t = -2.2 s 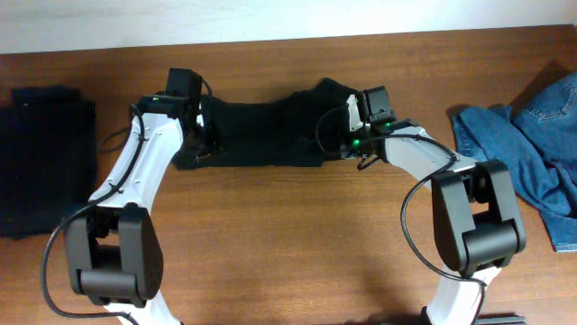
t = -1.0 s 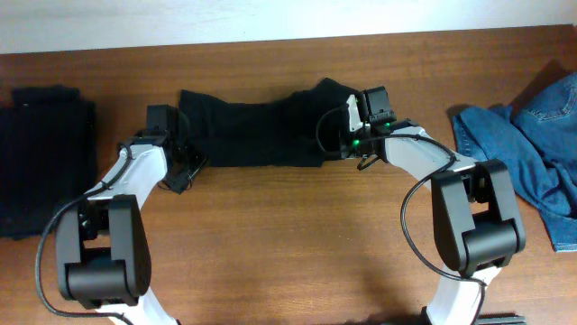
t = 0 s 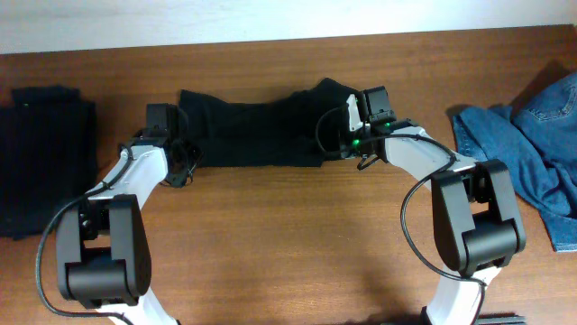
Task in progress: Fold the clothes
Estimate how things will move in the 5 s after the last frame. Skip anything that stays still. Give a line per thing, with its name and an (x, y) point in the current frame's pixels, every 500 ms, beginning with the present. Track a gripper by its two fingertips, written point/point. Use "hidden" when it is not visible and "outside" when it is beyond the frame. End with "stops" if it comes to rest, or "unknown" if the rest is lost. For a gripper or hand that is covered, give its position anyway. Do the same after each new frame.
robot's left gripper: (184, 174)/(198, 157) (185, 169)/(195, 156) (188, 164)/(191, 159) (186, 154)/(187, 153) (174, 180)/(191, 157) (173, 181)/(189, 160) (177, 170)/(190, 151) (180, 167)/(188, 156) (184, 161)/(184, 161) (175, 178)/(189, 159) (187, 166)/(191, 161)

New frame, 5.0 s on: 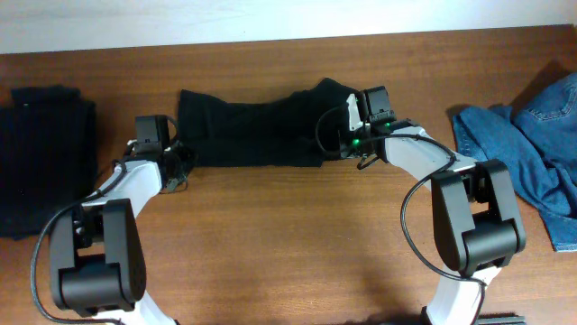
robot's left gripper: (186, 166)/(191, 160) (185, 160)/(188, 156) (179, 141)/(183, 135) (179, 131)/(183, 126) (189, 137)/(193, 132) (198, 159)/(203, 153) (193, 166)/(204, 154) (191, 160)/(201, 149) (184, 145)/(193, 138) (201, 151)/(201, 151) (200, 156)/(200, 156)
robot's right gripper: (342, 144)/(345, 143) (342, 144)/(345, 143) (342, 144)/(345, 143) (342, 144)/(345, 143) (342, 144)/(345, 143) (343, 144)/(346, 144) (344, 143)/(347, 143) (343, 141)/(347, 141) (345, 126)/(351, 126) (344, 134)/(349, 133) (350, 157)/(350, 157)

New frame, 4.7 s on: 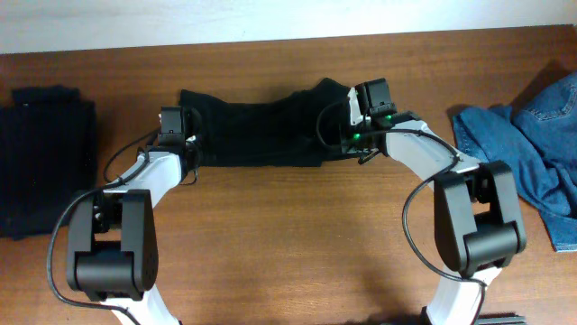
black t-shirt: (275, 130) (277, 133) (281, 138) (285, 143) (285, 143) (285, 144) (291, 150) stops
robot's left gripper: (200, 152)/(200, 152) (200, 160)/(200, 160) (207, 168)/(207, 168) (216, 180)/(216, 180) (215, 180)/(215, 180) (215, 180)/(215, 180) (215, 180)/(215, 180) (211, 167)/(215, 166) (218, 171)/(228, 168) (179, 180)/(214, 161) (189, 193)/(216, 179)
robot's right gripper: (344, 140)/(348, 139) (354, 162)/(355, 162) (361, 172)/(362, 172) (367, 182)/(367, 182) (356, 136)/(356, 136) (359, 151)/(360, 151) (374, 172)/(374, 172) (376, 152)/(376, 152) (366, 156)/(366, 156) (362, 166)/(362, 166) (361, 166)/(361, 166)

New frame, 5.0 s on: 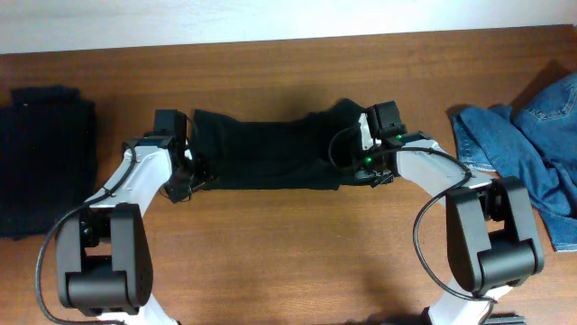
robot's left gripper: (189, 193)/(216, 179) (193, 194)/(216, 181) (191, 191)/(210, 180) (198, 186)/(205, 183) (195, 178)/(202, 174) (194, 160)/(200, 156) (193, 143)/(199, 140) (191, 139)/(202, 133) (181, 115)/(201, 104) (178, 89)/(199, 80) (199, 102)/(215, 96)
robot's right gripper: (361, 166)/(361, 166) (361, 166)/(361, 166) (361, 166)/(362, 166) (361, 166)/(362, 166) (361, 166)/(362, 166) (359, 158)/(360, 158) (358, 150)/(358, 150) (356, 131)/(356, 131) (352, 102)/(370, 100) (352, 95)/(372, 93) (340, 102)/(377, 93)

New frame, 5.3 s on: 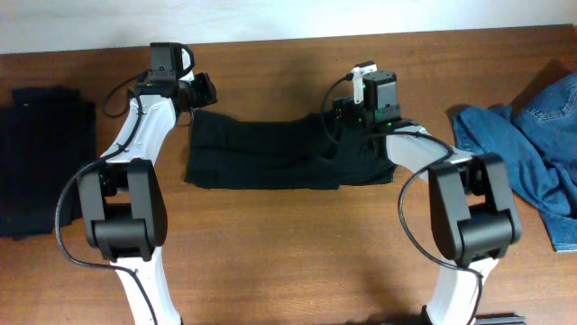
robot's left gripper: (196, 95)/(214, 89) (199, 109)/(218, 103) (194, 111)/(214, 105) (190, 119)/(212, 113) (192, 120)/(211, 115) (196, 120)/(217, 115) (193, 120)/(214, 115) (197, 119)/(208, 116) (202, 116)/(202, 116) stops
robot's right gripper: (339, 102)/(374, 92) (338, 104)/(373, 94) (338, 104)/(372, 94) (335, 112)/(367, 102) (345, 109)/(356, 105) (350, 104)/(350, 104) (350, 96)/(350, 96) (350, 98)/(350, 98) (350, 99)/(350, 98) (351, 91)/(351, 91) (352, 98)/(352, 98)

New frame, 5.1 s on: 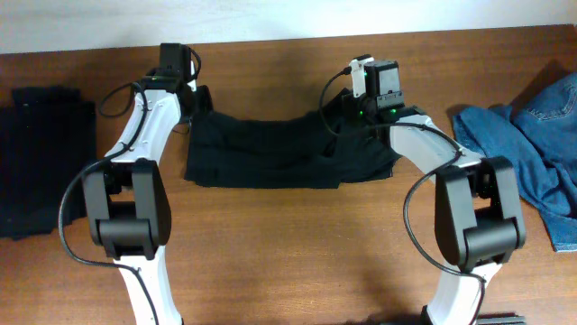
black t-shirt: (292, 149) (292, 147) (292, 150) (292, 154) (291, 157) stops
robot's left gripper: (198, 110)/(198, 110) (196, 118)/(196, 118) (194, 126)/(194, 126) (191, 130)/(191, 130) (190, 139)/(190, 139) (191, 151)/(191, 151) (194, 163)/(194, 163) (192, 168)/(201, 166) (192, 157)/(201, 155) (203, 150)/(212, 148) (207, 166)/(215, 164)
robot's right gripper: (353, 95)/(353, 95) (358, 97)/(358, 97) (359, 107)/(359, 107) (366, 115)/(366, 115) (370, 128)/(370, 128) (374, 148)/(374, 148) (376, 157)/(376, 157) (375, 155)/(376, 155) (376, 163)/(376, 163) (374, 170)/(376, 170) (373, 175)/(375, 174)

